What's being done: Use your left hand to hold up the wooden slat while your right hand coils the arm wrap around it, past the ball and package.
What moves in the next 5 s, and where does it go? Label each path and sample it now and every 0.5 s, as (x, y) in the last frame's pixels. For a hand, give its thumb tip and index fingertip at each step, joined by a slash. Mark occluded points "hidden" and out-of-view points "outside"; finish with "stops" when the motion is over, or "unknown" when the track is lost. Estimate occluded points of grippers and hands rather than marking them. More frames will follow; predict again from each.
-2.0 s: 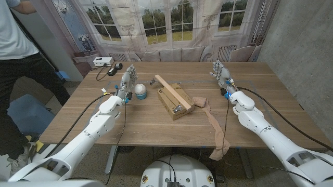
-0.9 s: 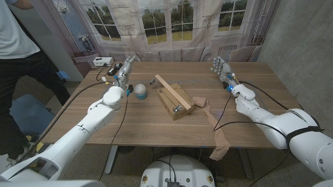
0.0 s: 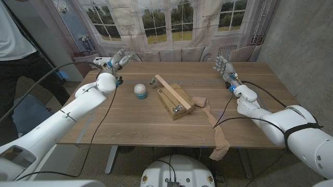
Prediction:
left robot hand: (134, 55)/(125, 49) (130, 53)/(126, 46) (130, 51)/(126, 44) (131, 54)/(128, 44) (136, 58)/(135, 47) (144, 63)/(146, 50) (151, 68)/(154, 55) (156, 73)/(161, 59) (157, 78)/(164, 64) (158, 82)/(166, 69) (158, 84)/(168, 73)
right robot hand: (213, 68)/(217, 57) (216, 69)/(220, 58) (218, 69)/(222, 59) (219, 70)/(223, 60) (219, 71)/(224, 61) (219, 72)/(224, 62) stops

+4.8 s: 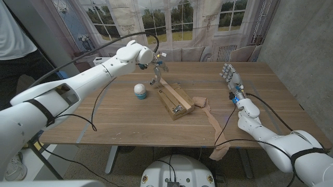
wooden slat hanger with metal clips: (172, 94) (172, 94) (172, 94) (172, 94) (172, 94) (172, 94) (176, 90) (179, 86) (180, 83) (183, 77) (184, 68)
left robot hand: (158, 84)/(168, 72) (157, 85)/(167, 74) (157, 85)/(166, 76) (157, 85)/(167, 76) (159, 85)/(169, 78) (161, 87)/(171, 79) (161, 86)/(171, 79) (162, 84)/(170, 79) (165, 82)/(169, 77) (168, 78)/(169, 72) (171, 72)/(168, 67)

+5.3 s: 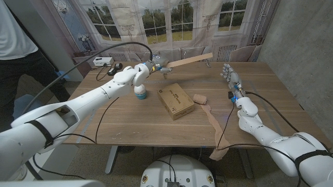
wooden slat hanger with metal clips: (185, 62) (186, 59) (187, 56) (188, 53) stops
right robot hand: (221, 74)/(224, 64) (222, 74)/(223, 64) (223, 73)/(221, 65) (220, 73)/(217, 67) (216, 72)/(213, 70) (212, 74)/(209, 71) (205, 77)/(207, 69) (202, 82)/(203, 72) (200, 87)/(199, 75) (199, 90)/(196, 77) (198, 92)/(193, 80)

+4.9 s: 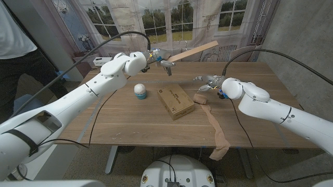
beige elastic arm wrap: (216, 125) (216, 125) (216, 125) (216, 125) (216, 125) (215, 125) (214, 124) (214, 123) (215, 120) (217, 117) (220, 115)
right robot hand: (198, 91)/(194, 79) (198, 94)/(193, 83) (199, 97)/(193, 86) (199, 99)/(194, 88) (199, 100)/(195, 90) (199, 99)/(196, 89) (200, 99)/(197, 88) (201, 96)/(198, 86) (205, 87)/(204, 77) (213, 83)/(213, 73) (222, 79)/(223, 69)

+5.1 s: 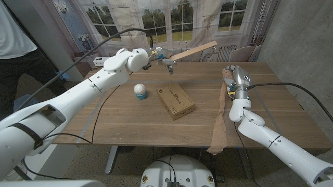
wooden slat hanger with metal clips: (189, 53) (190, 55) (191, 56) (193, 57) (195, 58) (197, 59) (199, 61) (201, 62) (204, 64) (206, 64) (207, 64)
beige elastic arm wrap: (221, 114) (223, 112) (225, 109) (226, 105) (225, 90) (223, 72) (223, 60) (224, 54) (224, 49) (224, 41) (220, 35)
left robot hand: (176, 63)/(171, 57) (177, 64)/(172, 58) (179, 65)/(173, 59) (181, 65)/(176, 59) (183, 65)/(178, 58) (184, 65)/(180, 58) (186, 66)/(182, 58) (187, 66)/(184, 58) (189, 67)/(186, 58) (190, 68)/(188, 58) (191, 68)/(189, 58)
right robot hand: (224, 78)/(225, 69) (230, 74)/(232, 64) (234, 69)/(235, 60) (234, 61)/(236, 51) (233, 50)/(236, 41) (233, 39)/(235, 30) (230, 29)/(233, 19) (229, 21)/(233, 10) (230, 11)/(234, 2) (229, 2)/(233, 0) (225, 0)/(229, 0)

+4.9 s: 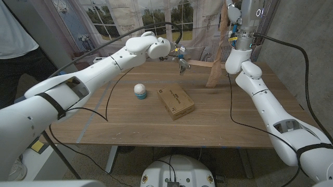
wooden slat hanger with metal clips: (207, 64) (208, 64) (209, 65) (210, 65) (210, 66) (210, 65) (211, 64) (211, 64) (212, 62) stops
beige elastic arm wrap: (222, 36) (214, 32) (210, 32) (208, 36) (211, 40) (217, 44) (223, 47) (225, 53) (226, 58) (226, 61) (226, 63)
right robot hand: (227, 0)/(231, 0) (216, 0)/(221, 0) (206, 0)/(210, 0) (205, 1)/(209, 0) (215, 4)/(219, 0) (224, 10)/(227, 2) (230, 19)/(233, 7) (236, 29)/(239, 18) (241, 38)/(243, 30) (243, 49)/(245, 41) (245, 59)/(247, 52)

